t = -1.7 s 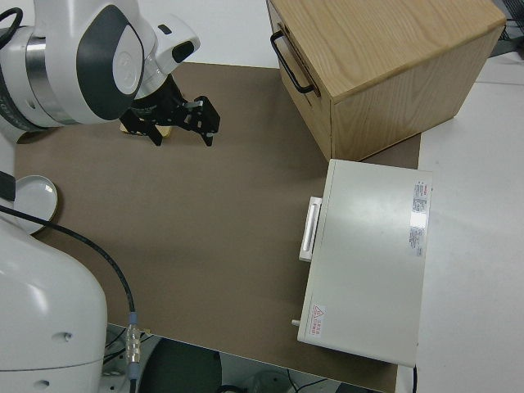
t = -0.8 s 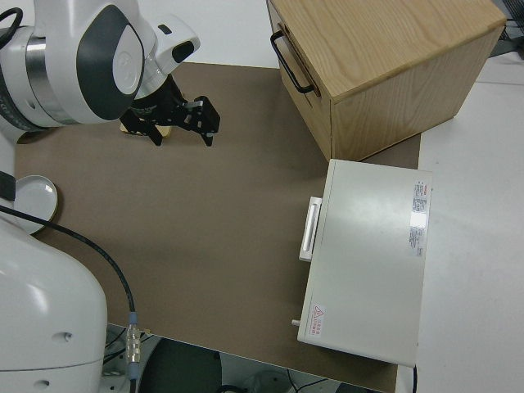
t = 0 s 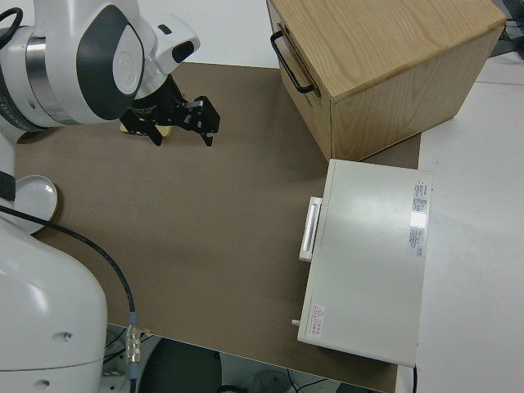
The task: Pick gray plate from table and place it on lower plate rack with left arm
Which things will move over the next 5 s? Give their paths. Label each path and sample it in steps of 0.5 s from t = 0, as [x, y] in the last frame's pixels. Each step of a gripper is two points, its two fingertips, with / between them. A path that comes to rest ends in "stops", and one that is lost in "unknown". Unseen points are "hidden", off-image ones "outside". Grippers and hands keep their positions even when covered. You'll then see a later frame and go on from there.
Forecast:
left gripper: outside outside outside outside outside [23, 211]/[2, 219] [19, 210]/[4, 217] [14, 208]/[8, 213] [12, 209]/[8, 212] outside outside

